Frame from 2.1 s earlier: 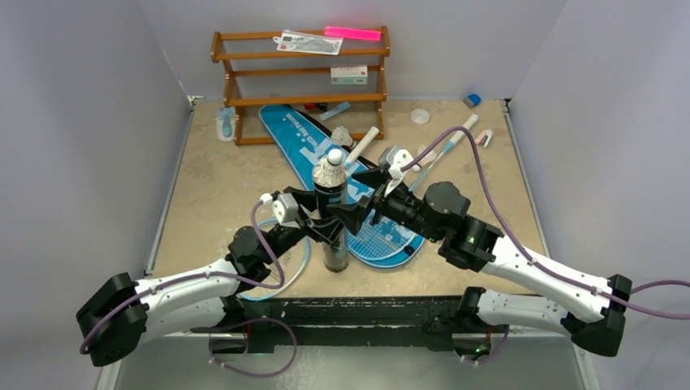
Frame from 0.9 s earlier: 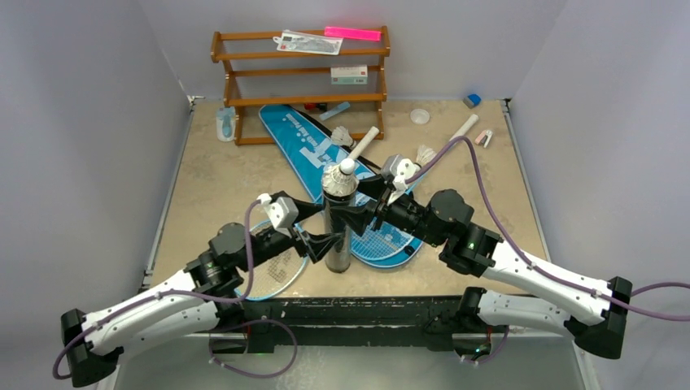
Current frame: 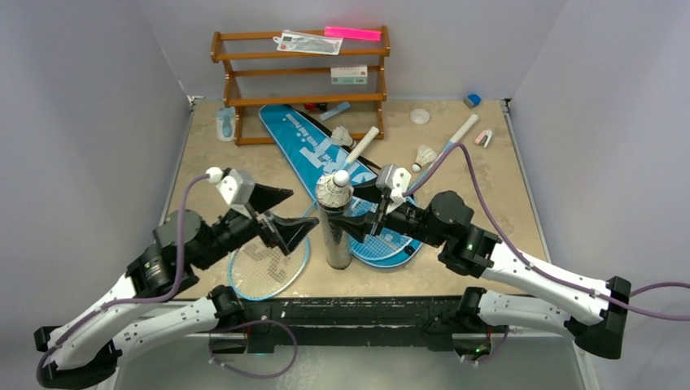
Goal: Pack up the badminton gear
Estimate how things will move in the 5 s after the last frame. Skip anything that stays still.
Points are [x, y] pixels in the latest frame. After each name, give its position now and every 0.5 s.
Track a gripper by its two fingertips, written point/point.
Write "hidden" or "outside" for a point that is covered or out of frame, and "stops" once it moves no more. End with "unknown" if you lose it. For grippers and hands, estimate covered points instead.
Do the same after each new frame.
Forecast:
robot's left gripper: [294, 190]/[318, 217] [275, 200]/[298, 225] [285, 194]/[310, 218] [284, 179]/[307, 200] [300, 158]/[315, 169] [317, 154]/[332, 164] [321, 157]/[335, 167] [324, 160]/[338, 170] stops
robot's right gripper: [330, 214]/[341, 189] [328, 220]/[345, 183] [343, 219]/[361, 182] [346, 188]/[364, 158] [334, 184]/[348, 163] [337, 178]/[347, 162] [338, 177]/[344, 167] [337, 179]/[343, 169] [332, 182]/[338, 172] stops

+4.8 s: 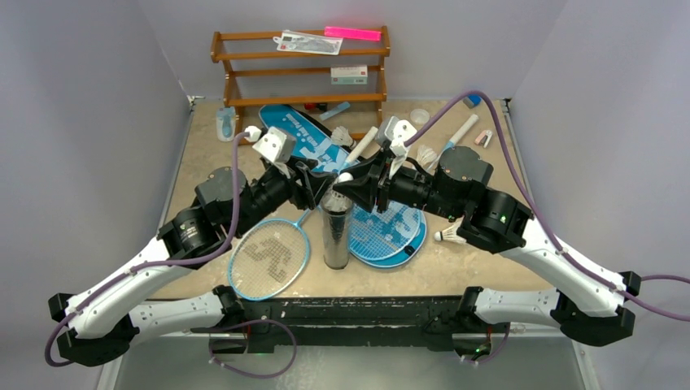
robot's left gripper: [322, 163]/[338, 174] [312, 158]/[333, 172] [299, 178]/[317, 189] [312, 176]/[324, 184] [316, 175]/[328, 182] [316, 175]/[328, 182] [311, 174]/[326, 183] [317, 164]/[338, 176] [318, 165]/[337, 176] [312, 165]/[332, 178] [278, 164]/[300, 178]

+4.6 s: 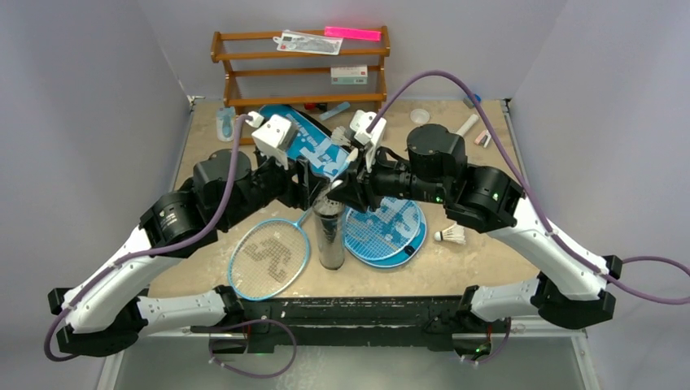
white feather shuttlecock: [332, 196] [331, 194] [330, 192] [329, 191] [334, 190] [336, 190] [336, 187] stops
robot's left gripper: [307, 165]/[328, 178] [281, 168]/[307, 185] [305, 200]/[329, 225] [326, 196]/[347, 226] [336, 196]/[352, 218] stops
robot's right gripper: [329, 190]/[334, 181] [325, 188]/[330, 179] [323, 185]/[328, 176] [323, 186]/[329, 177] [324, 188]/[335, 171] [331, 176]/[343, 161] [351, 164]/[351, 164] [339, 177]/[339, 177] [337, 162]/[337, 162] [329, 170]/[329, 170] [332, 167]/[332, 167]

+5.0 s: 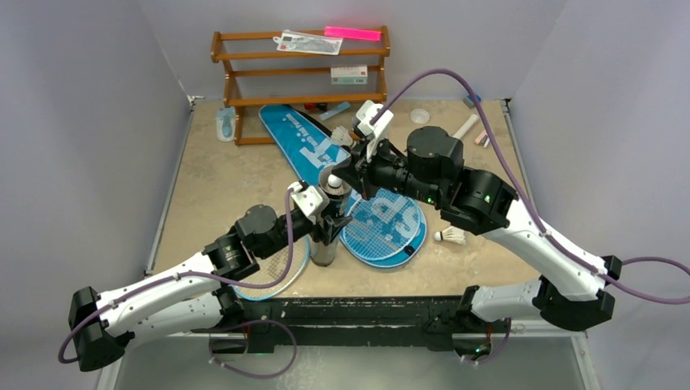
black shuttlecock tube: [329, 213] [331, 213] [333, 213] [324, 214] [314, 214] [308, 211] [303, 207] [300, 216] [298, 229] stops
white feather shuttlecock: [334, 183] [336, 182] [338, 181] [325, 179] [313, 179] [320, 178] [331, 176] hidden hidden hidden hidden
light blue badminton racket: [293, 228] [293, 228] [293, 228] [291, 228] [289, 227] [278, 220] [264, 212] [257, 206] [252, 202] stops
robot's left gripper: [336, 195]/[352, 216] [337, 194]/[353, 215] [339, 194]/[355, 214] [318, 193]/[337, 209] [313, 194]/[332, 211] [323, 192]/[339, 213] [315, 186]/[329, 208] [315, 200]/[324, 222] [321, 215]/[326, 238] [320, 222]/[325, 244] [317, 220]/[323, 243]
robot's right gripper: [333, 168]/[333, 168] [334, 167]/[334, 167] [342, 159]/[342, 159] [388, 162]/[388, 162] [397, 200]/[424, 207] [432, 228]/[450, 250] [437, 222]/[446, 246] [440, 224]/[447, 245] [441, 224]/[446, 235] [437, 208]/[455, 226] [428, 217]/[441, 226]

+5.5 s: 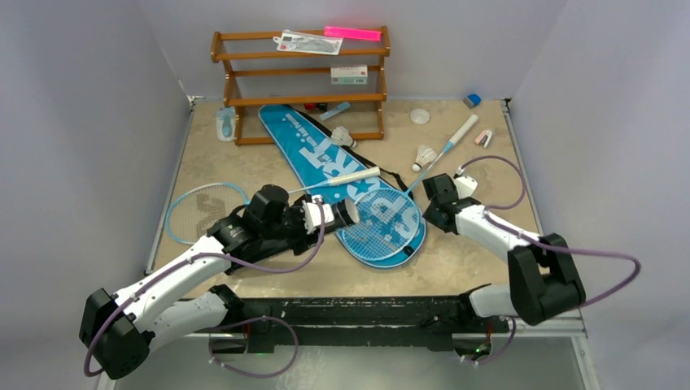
black shuttlecock tube: [293, 234] [284, 225] [276, 220] [268, 217] [266, 217] [266, 217] [266, 217] [267, 217] [267, 217] [274, 218] [281, 220]
white feather shuttlecock: hidden [389, 199] [362, 222] [331, 247] [325, 251] [325, 249] [325, 249] [325, 249] [325, 249] [342, 238] [360, 227]
robot's left gripper: [315, 218]/[321, 241] [304, 209]/[314, 230] [282, 192]/[297, 212] [279, 191]/[295, 210] [279, 191]/[295, 210] [280, 191]/[296, 211] [281, 192]/[296, 211] [282, 191]/[297, 211] [283, 192]/[298, 211] [284, 193]/[299, 213] [299, 204]/[309, 227]
robot's right gripper: [432, 215]/[440, 220] [398, 204]/[406, 203] [347, 251]/[352, 246] [328, 265]/[334, 258] [324, 264]/[337, 250] [327, 272]/[341, 256] [328, 271]/[341, 257] [325, 268]/[337, 255] [324, 264]/[334, 253] [332, 261]/[338, 255] [364, 243]/[370, 239]

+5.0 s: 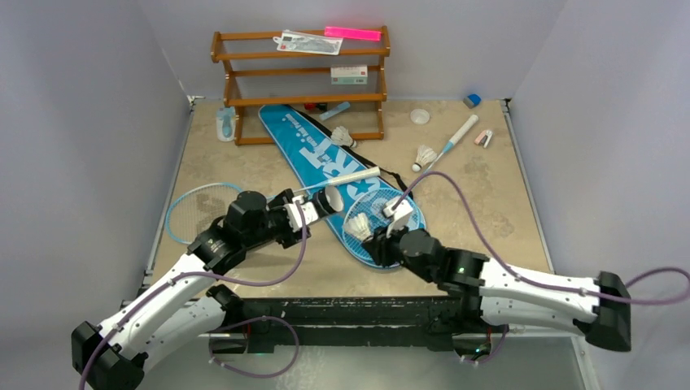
black shuttlecock tube: [281, 220] [286, 229] [291, 240] [291, 242] stops
white feather shuttlecock: [360, 227] [371, 231] [378, 237] [373, 246] [368, 254] [366, 257] stops
robot's left gripper: [299, 204]/[309, 227] [314, 221]/[317, 246] [320, 231]/[319, 256] [322, 235]/[320, 261] [324, 239]/[320, 265] stops
robot's right gripper: [363, 244]/[369, 239] [392, 237]/[399, 231] [390, 252]/[396, 245] [384, 263]/[388, 255] [382, 267]/[385, 259] [381, 272]/[383, 264] [378, 272]/[381, 263] [381, 266]/[384, 258] [377, 269]/[380, 260] stops

